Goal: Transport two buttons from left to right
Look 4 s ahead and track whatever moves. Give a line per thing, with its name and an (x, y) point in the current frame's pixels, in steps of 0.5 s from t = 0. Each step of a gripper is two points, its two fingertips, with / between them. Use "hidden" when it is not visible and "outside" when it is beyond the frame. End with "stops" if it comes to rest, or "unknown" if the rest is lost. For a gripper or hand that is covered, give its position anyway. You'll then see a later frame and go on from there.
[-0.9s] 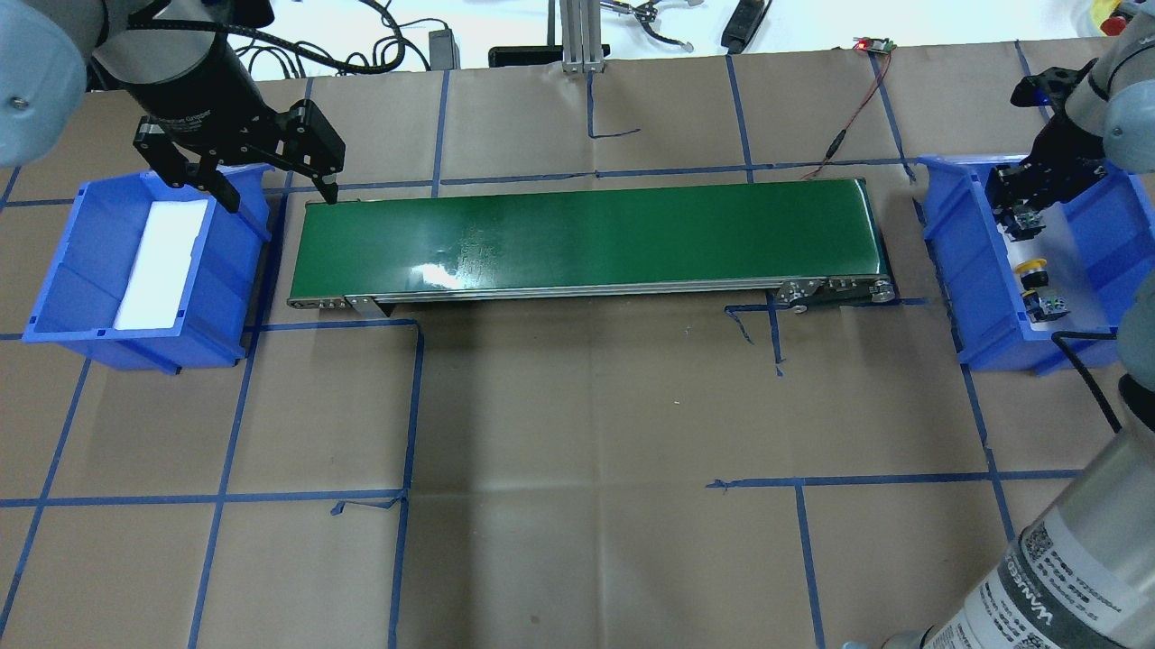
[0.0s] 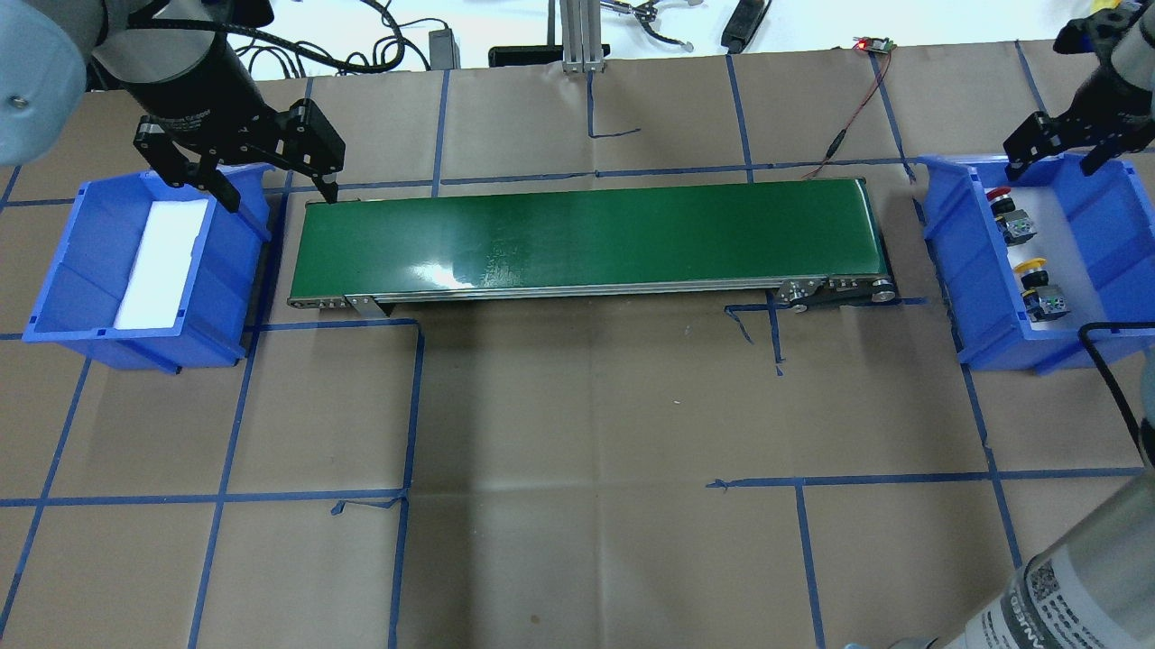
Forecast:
robot's right gripper: (1011, 178)/(1081, 173) (985, 94)/(1064, 85) (817, 97)/(901, 95) (764, 186)/(858, 188) (777, 205)/(877, 210) stops

